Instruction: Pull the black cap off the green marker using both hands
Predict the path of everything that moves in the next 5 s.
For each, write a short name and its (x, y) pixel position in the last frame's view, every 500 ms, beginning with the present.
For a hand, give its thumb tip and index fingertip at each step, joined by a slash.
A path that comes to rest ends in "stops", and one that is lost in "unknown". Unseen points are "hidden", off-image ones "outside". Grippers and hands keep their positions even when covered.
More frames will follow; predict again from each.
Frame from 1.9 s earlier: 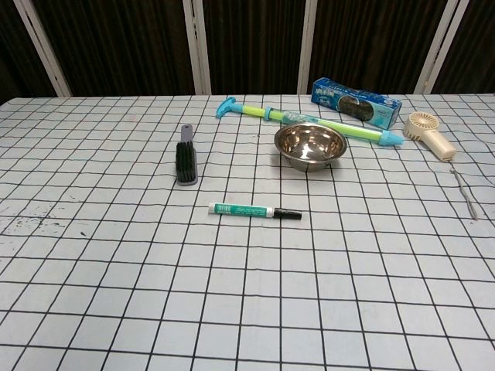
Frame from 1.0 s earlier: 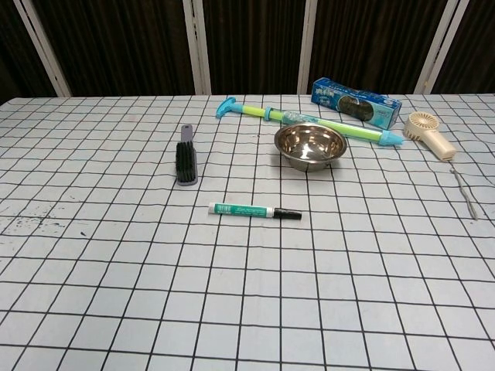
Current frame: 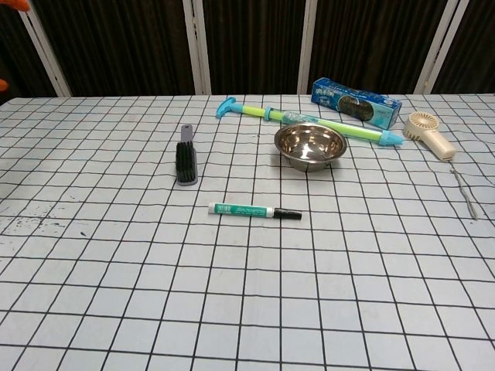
left robot hand: (6, 87)/(27, 8) (112, 101)/(141, 47) (161, 148)/(191, 108) (193, 182)/(218, 152) (214, 201)/(234, 177) (219, 209)/(232, 190) (223, 212)/(233, 195) (225, 216)/(233, 201) (227, 219)/(234, 204) (229, 220)/(236, 205) (232, 221)/(239, 205)

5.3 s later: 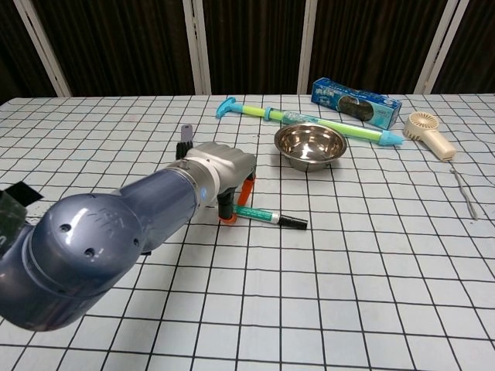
green marker: (251, 213) (250, 209) (251, 190) (254, 134) (267, 117) (277, 119) (282, 122) (286, 125) (283, 128) stops
black marker cap: (293, 223) (293, 220) (294, 197) (301, 135) (317, 118) (328, 120) (333, 123) (336, 126) stops
left robot hand: (234, 220)/(241, 205) (233, 214)/(239, 199) (233, 196)/(238, 181) (236, 143)/(240, 127) (249, 127)/(252, 110) (258, 129)/(261, 113) (263, 132)/(266, 116) (268, 135)/(270, 119) (265, 138)/(267, 121) stops
right robot hand: outside outside outside outside (398, 138)/(379, 85) (359, 133)/(352, 96) (336, 132)/(332, 102) (319, 132)/(316, 107) (324, 136)/(324, 117) (330, 138)/(331, 121) (332, 140)/(332, 123)

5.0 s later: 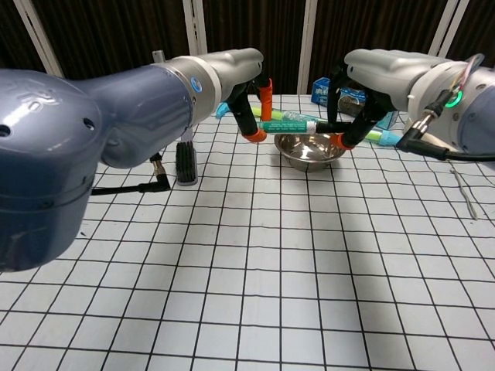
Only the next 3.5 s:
green marker: (282, 127) (281, 130) (282, 131) (278, 130) (266, 136) (264, 164) (272, 190) (273, 187)
black marker cap: (333, 128) (331, 130) (332, 130) (339, 132) (356, 147) (360, 171) (349, 183) (352, 184)
left robot hand: (264, 137)/(266, 121) (262, 140)/(264, 123) (263, 141)/(265, 125) (258, 141)/(260, 125) (245, 146)/(247, 130) (242, 156)/(249, 132) (202, 145)/(218, 103) (87, 114)/(108, 58)
right robot hand: (332, 140)/(332, 123) (331, 138)/(332, 124) (330, 137)/(332, 125) (337, 139)/(340, 127) (355, 153)/(358, 141) (369, 179)/(368, 142) (370, 194)/(364, 117) outside

